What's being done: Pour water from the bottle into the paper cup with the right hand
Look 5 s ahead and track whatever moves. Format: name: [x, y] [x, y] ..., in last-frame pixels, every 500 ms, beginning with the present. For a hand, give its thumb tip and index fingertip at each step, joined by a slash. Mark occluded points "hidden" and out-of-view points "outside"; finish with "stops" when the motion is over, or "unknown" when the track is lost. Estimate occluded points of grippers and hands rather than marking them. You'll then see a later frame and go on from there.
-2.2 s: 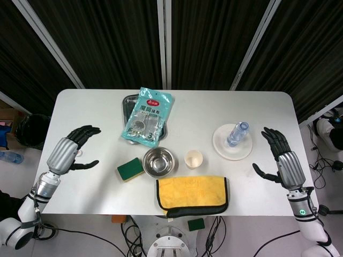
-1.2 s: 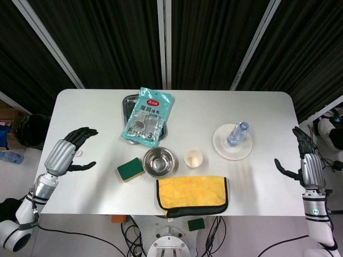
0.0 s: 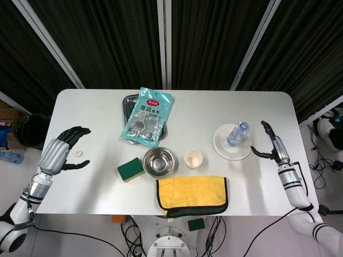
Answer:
clear plastic water bottle: [237, 135] [237, 135] [237, 135] [237, 134] [238, 133] [239, 132] [241, 131] [237, 138] [228, 145] [222, 145] [219, 144]
left robot hand: [89, 161]/[91, 131] [89, 161]/[91, 131] [89, 161]/[91, 131] [89, 161]/[90, 132] [88, 161]/[90, 132] [88, 161]/[89, 132] [86, 161]/[87, 131] [84, 161]/[85, 131] [82, 160]/[81, 130] [79, 157]/[77, 127] [78, 158]/[77, 128]
right robot hand: [251, 146]/[262, 122] [241, 141]/[249, 117] [235, 138]/[242, 116] [235, 136]/[239, 119] [236, 135]/[237, 121] [237, 133]/[237, 120] [238, 134]/[237, 121] [232, 144]/[229, 129] [224, 151]/[219, 135] [217, 152]/[210, 137] [214, 150]/[206, 138]

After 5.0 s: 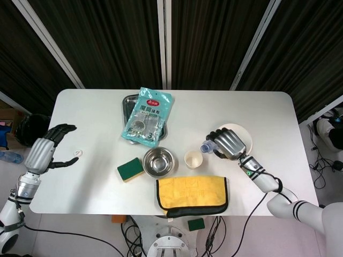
clear plastic water bottle: [219, 144] [217, 143] [215, 141] [215, 140] [214, 139] [213, 138] [212, 137] [212, 137] [212, 137] [213, 137] [221, 136]
right robot hand: [214, 150]/[206, 138] [213, 150]/[205, 140] [212, 150]/[203, 140] [210, 149]/[202, 140] [210, 148]/[201, 140] [208, 147]/[199, 139] [207, 146]/[198, 138] [207, 146]/[198, 138] [207, 146]/[198, 138] [209, 144]/[201, 133] [218, 140]/[214, 128]

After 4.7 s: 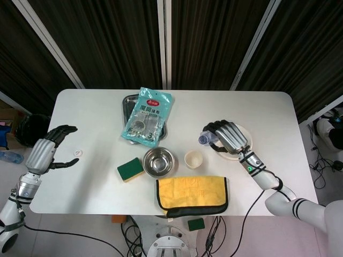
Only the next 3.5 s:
clear plastic water bottle: [213, 137] [226, 135] [244, 133] [241, 134] [237, 135] stops
right robot hand: [210, 143]/[203, 130] [223, 138]/[221, 126] [241, 135]/[241, 123] [238, 135]/[237, 123] [234, 137]/[233, 125] [233, 140]/[234, 125] [236, 145]/[244, 116] [248, 152]/[256, 121]

